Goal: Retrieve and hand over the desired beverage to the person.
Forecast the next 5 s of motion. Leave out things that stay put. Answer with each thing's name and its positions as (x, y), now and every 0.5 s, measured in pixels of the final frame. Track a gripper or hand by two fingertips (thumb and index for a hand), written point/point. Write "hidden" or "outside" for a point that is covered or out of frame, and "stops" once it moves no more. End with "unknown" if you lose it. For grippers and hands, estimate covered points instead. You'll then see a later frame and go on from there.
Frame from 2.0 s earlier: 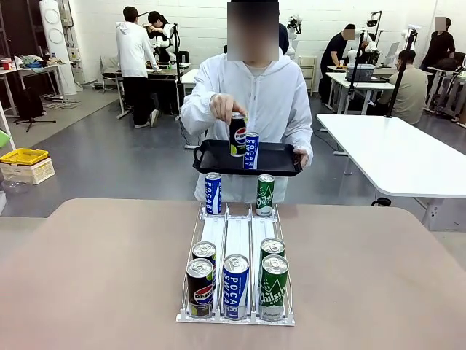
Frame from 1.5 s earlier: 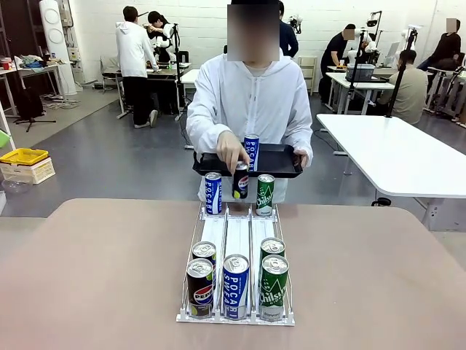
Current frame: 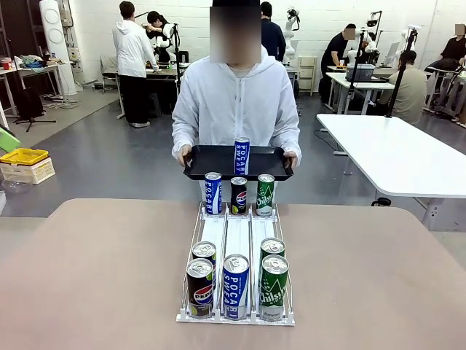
blue Pocari Sweat can: (242, 157) (243, 155) (244, 153) (246, 152) (247, 150) (249, 149) stops
black serving tray: (238, 163) (240, 161) (241, 160) (243, 159) (244, 158) (246, 157) stops
human hand on the left: (187, 151)/(186, 165) (188, 150)/(187, 163) (190, 149)/(188, 162) (191, 148)/(189, 161) (193, 147)/(190, 160) (195, 146)/(192, 159) stops
human hand on the right: (285, 155)/(288, 167) (286, 153)/(289, 166) (288, 152)/(291, 164) (289, 151)/(292, 163) (291, 150)/(294, 162) stops
robot's left gripper: (17, 149)/(14, 142) (90, 163)/(71, 152) (90, 163)/(71, 152) (117, 171)/(88, 161) (89, 160)/(69, 150) (92, 161)/(72, 151) (111, 177)/(85, 165) (167, 227)/(121, 218) (195, 224)/(149, 223) (192, 225)/(146, 225) (196, 233)/(150, 231)

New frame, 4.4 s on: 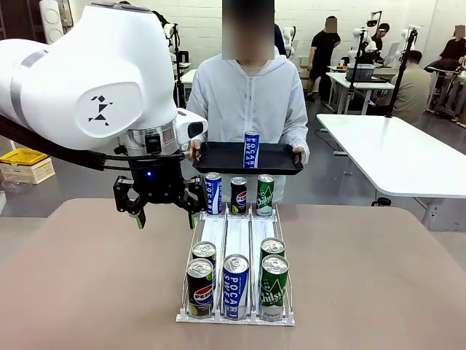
black Pepsi can: (200, 289) (200, 289) (200, 289) (200, 289) (200, 289) (200, 289) (200, 289) (200, 289) (198, 284) (196, 279) (194, 263)
robot's left gripper: (193, 225)/(146, 225) (194, 229)/(147, 227) (206, 248)/(162, 244) (214, 263)/(172, 258) (222, 266)/(181, 261) (220, 270)/(180, 265) (217, 272)/(177, 266) (211, 273)/(179, 268) (207, 275)/(187, 272) (205, 275)/(189, 273) (206, 257)/(179, 252)

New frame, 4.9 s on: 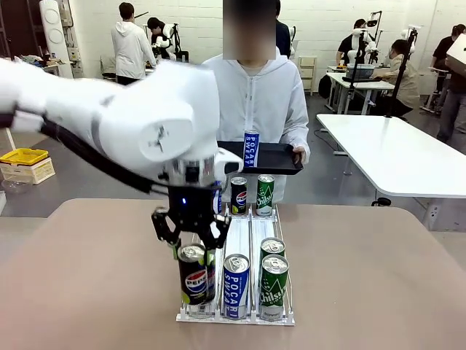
black Pepsi can: (194, 275) (195, 217) (199, 178) (205, 173) (205, 173) (205, 174) (207, 170) (214, 148) (219, 148) (220, 155) (220, 161)
black Pepsi can: (203, 275) (202, 283) (201, 288) stops
blue Pocari Sweat can: (251, 149) (249, 144) (246, 138) (245, 135) (250, 150) (257, 162) (260, 167) (259, 166) stops
black serving tray: (248, 157) (246, 153) (245, 147) (245, 146) (248, 160) (253, 172) stops
human hand on the left: (197, 147)/(194, 160) (195, 142)/(191, 152) (193, 135)/(188, 145) (188, 132)/(185, 145) (183, 145)/(183, 161) (181, 155)/(184, 173) (185, 156)/(184, 178) (190, 155)/(184, 177) (189, 155)/(184, 175) (187, 156)/(184, 175) (186, 157)/(184, 176)
human hand on the right: (293, 150)/(297, 162) (294, 145)/(297, 157) (294, 137)/(296, 150) (295, 130)/(299, 148) (303, 140)/(310, 164) (312, 148)/(320, 177) stops
robot's left gripper: (209, 265)/(182, 261) (204, 203)/(172, 197) (216, 159)/(187, 155) (219, 158)/(191, 154) (220, 158)/(191, 154) (220, 158)/(191, 154) (222, 156)/(193, 153) (229, 132)/(204, 130) (233, 136)/(211, 133) (228, 147)/(207, 146) (229, 149)/(208, 148)

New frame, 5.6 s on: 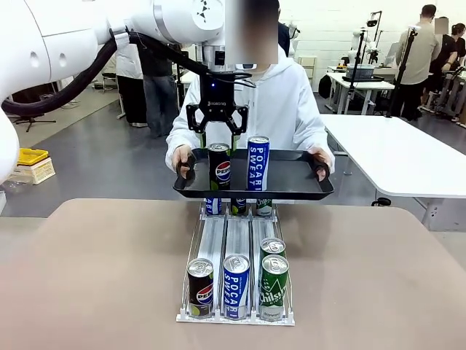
black Pepsi can: (220, 169) (219, 158) (219, 147) (217, 135) (214, 133) (218, 135) (229, 135) (250, 135) (305, 130) (345, 126) (370, 127)
blue Pocari Sweat can: (257, 164) (256, 154) (254, 145) (248, 134) (243, 131) (245, 133) (256, 132) (275, 130) (319, 122) (347, 116) (362, 118)
black serving tray: (253, 174) (252, 165) (250, 155) (244, 144) (239, 141) (241, 143) (249, 142) (264, 140) (302, 135) (324, 130) (344, 133)
human hand on the left: (184, 159)/(184, 176) (185, 149)/(185, 166) (185, 140)/(185, 155) (187, 129)/(188, 143) (187, 127)/(189, 140) (190, 130)/(191, 143) (199, 131)/(198, 145) (216, 133)/(213, 146) (266, 134)/(265, 145) (316, 137)/(317, 146) (354, 143)/(351, 149)
human hand on the right: (310, 152)/(320, 179) (307, 144)/(316, 170) (304, 136)/(312, 161) (295, 129)/(301, 150) (286, 128)/(292, 147) (285, 129)/(292, 147) (291, 128)/(299, 145) (301, 127)/(311, 140) (321, 120)/(332, 126) (315, 110)/(329, 113) (318, 112)/(330, 116)
robot's left gripper: (233, 151)/(206, 149) (237, 145)/(202, 143) (232, 113)/(195, 110) (172, 137)/(140, 131) (137, 180)/(110, 170) (137, 180)/(110, 170) (137, 180)/(110, 170) (89, 158)/(74, 153) (13, 128)/(10, 127) outside outside

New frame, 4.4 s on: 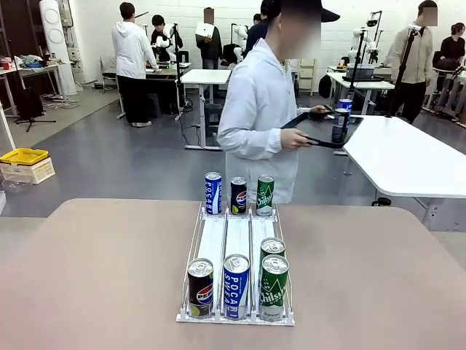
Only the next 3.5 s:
black Pepsi can: (340, 126) (365, 127) (384, 132) (399, 141) (413, 150) (419, 154) stops
blue Pocari Sweat can: (344, 116) (359, 117) (373, 123) (388, 132) (402, 141) (408, 145) stops
black serving tray: (320, 130) (340, 132) (357, 138) (371, 146) (386, 154) (392, 158) stops
human hand on the left: (308, 136)/(310, 145) (346, 142)/(345, 149) (373, 150)/(370, 157) (392, 161)/(389, 167) (411, 171)/(408, 178) (418, 175)/(416, 182) stops
human hand on the right: (315, 109)/(328, 113) (317, 111)/(330, 115) (329, 118)/(337, 121) (347, 126)/(349, 131) (364, 135)/(360, 140) (371, 139)/(365, 144) stops

